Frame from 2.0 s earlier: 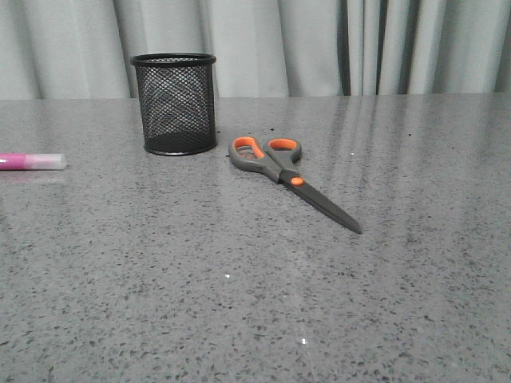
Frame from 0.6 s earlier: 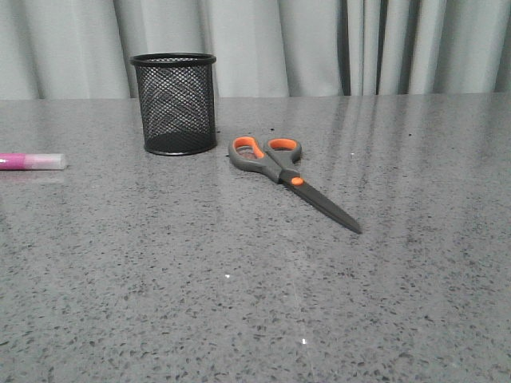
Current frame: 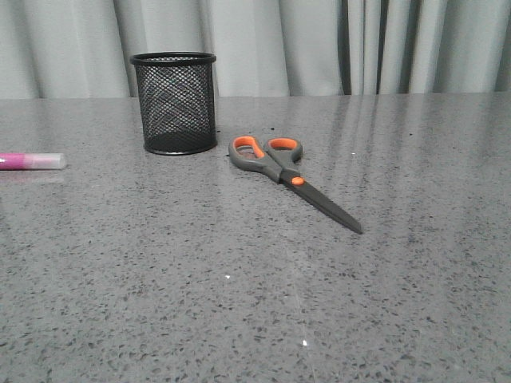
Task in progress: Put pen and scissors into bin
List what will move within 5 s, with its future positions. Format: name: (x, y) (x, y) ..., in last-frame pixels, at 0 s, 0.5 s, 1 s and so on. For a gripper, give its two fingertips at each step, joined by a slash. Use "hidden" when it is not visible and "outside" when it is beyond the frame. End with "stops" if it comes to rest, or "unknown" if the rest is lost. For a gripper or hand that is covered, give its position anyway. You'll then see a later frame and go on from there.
pink pen with translucent cap: (8, 161) (8, 161) (8, 161) (8, 161) (8, 161) (8, 161) (8, 161) (55, 127) (133, 71) (194, 35) (187, 78)
robot's left gripper: outside outside outside outside outside (5, 138)/outside (12, 147)/outside (28, 111)/(26, 115) outside (207, 13)/(211, 13) (201, 25)/(211, 27)

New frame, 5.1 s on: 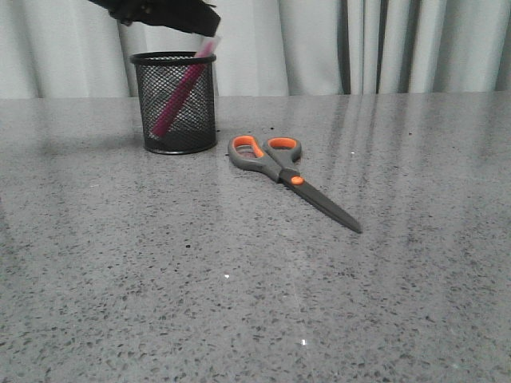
gray and orange scissors: (288, 176) (288, 176) (288, 176) (288, 176) (288, 176) (288, 176) (288, 176) (288, 176) (288, 176) (288, 176) (276, 102)
robot's left gripper: (194, 23)/(208, 25) outside outside stops
robot's right gripper: outside outside outside outside (295, 87)/(333, 76) (274, 140)/(310, 127) (270, 170)/(305, 156) (263, 166)/(298, 153) (263, 167)/(298, 154) (262, 172)/(296, 160) (263, 131)/(280, 126)

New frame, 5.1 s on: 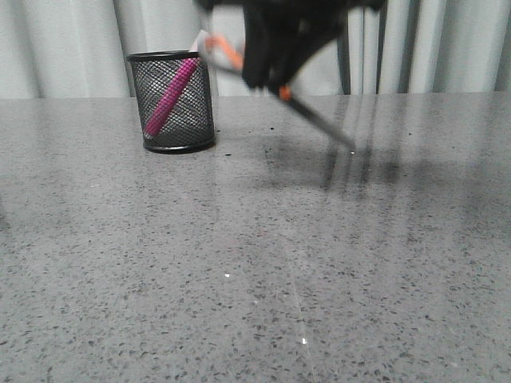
gray and orange scissors: (274, 87) (225, 0) (187, 0) (171, 12) (160, 37) (162, 53) (164, 69) stops
robot's right gripper: (258, 79)/(276, 75) outside outside outside (151, 25)/(169, 24) (154, 35)/(173, 34) (149, 42)/(181, 39) outside outside outside outside

